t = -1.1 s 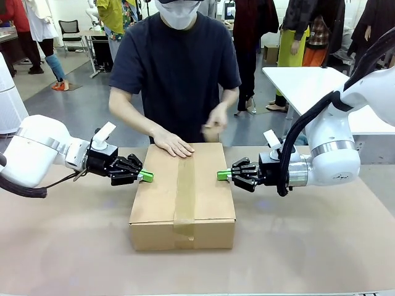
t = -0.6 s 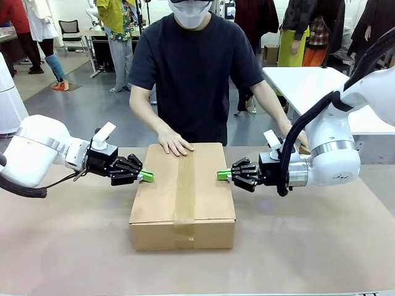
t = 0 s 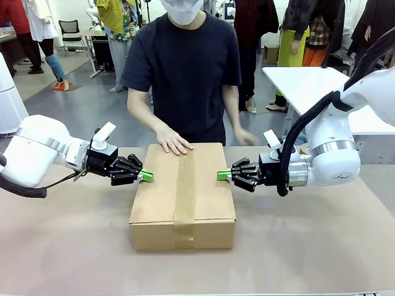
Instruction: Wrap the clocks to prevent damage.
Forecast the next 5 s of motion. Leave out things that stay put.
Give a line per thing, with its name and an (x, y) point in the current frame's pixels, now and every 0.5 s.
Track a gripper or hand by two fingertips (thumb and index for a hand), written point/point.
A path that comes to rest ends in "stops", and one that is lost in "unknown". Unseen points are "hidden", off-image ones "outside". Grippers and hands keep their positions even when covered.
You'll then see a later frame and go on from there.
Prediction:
taped cardboard box: (183, 197) (183, 197) (183, 197) (183, 197) (183, 197) (183, 196) (181, 170) (181, 143) (220, 120) (263, 100) (296, 91)
hand on the left: (185, 142)/(193, 149) (184, 142)/(192, 148) (181, 140)/(189, 146) (168, 142)/(173, 151) (148, 148)/(149, 160) (147, 144)/(145, 158) (154, 123)/(147, 136) (154, 107)/(146, 121) (180, 95)/(180, 106) (221, 87)/(230, 95) (270, 86)/(281, 92)
hand on the right: (246, 145)/(257, 145) (224, 146)/(229, 152) (225, 146)/(230, 154) (225, 145)/(230, 158) (223, 143)/(230, 166) (219, 139)/(226, 162) (215, 123)/(223, 144) (209, 106)/(219, 122) (226, 91)/(233, 102) (242, 81)/(249, 86) (261, 75)/(269, 78)
robot's left gripper: (153, 180)/(154, 178) (152, 179)/(153, 177) (124, 152)/(126, 151) (81, 128)/(82, 127) (69, 125)/(71, 124) (70, 125)/(72, 124) (70, 125)/(71, 124) (70, 125)/(71, 124) (70, 125)/(71, 124) (69, 124)/(70, 122) (62, 122)/(69, 114)
robot's right gripper: (217, 176)/(217, 176) (216, 174)/(216, 175) (230, 150)/(230, 151) (272, 124)/(272, 124) (279, 137)/(279, 138) (282, 129)/(282, 130) (282, 129)/(282, 130) (282, 129)/(282, 130) (282, 129)/(282, 130) (283, 129)/(283, 129) (283, 125)/(285, 135)

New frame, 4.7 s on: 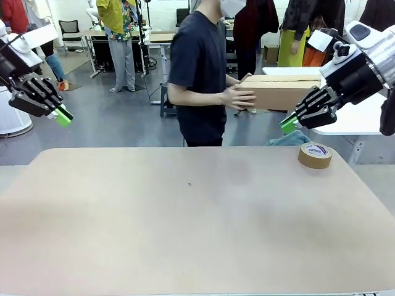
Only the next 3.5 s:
taped cardboard box: (281, 92) (307, 91) (329, 95) (343, 97) stops
hand on the left: (242, 85)/(254, 92) (288, 87)/(300, 92) (308, 89)/(318, 95) (319, 93)/(329, 99) (325, 99)/(335, 105) stops
hand on the right: (248, 78)/(257, 80) (269, 74)/(278, 77) (290, 75)/(297, 80) (304, 77)/(310, 83) (308, 81)/(315, 87) stops
robot's left gripper: (65, 123)/(69, 119) (59, 120)/(67, 111) (55, 126)/(70, 110) (55, 126)/(70, 110) (58, 114)/(70, 99) (52, 108)/(53, 96) (55, 118)/(60, 104) (54, 119)/(59, 104)
robot's right gripper: (286, 125)/(287, 129) (285, 123)/(287, 135) (291, 121)/(293, 137) (292, 121)/(295, 139) (304, 100)/(303, 113) (325, 110)/(320, 118) (320, 116)/(314, 123) (321, 116)/(315, 124)

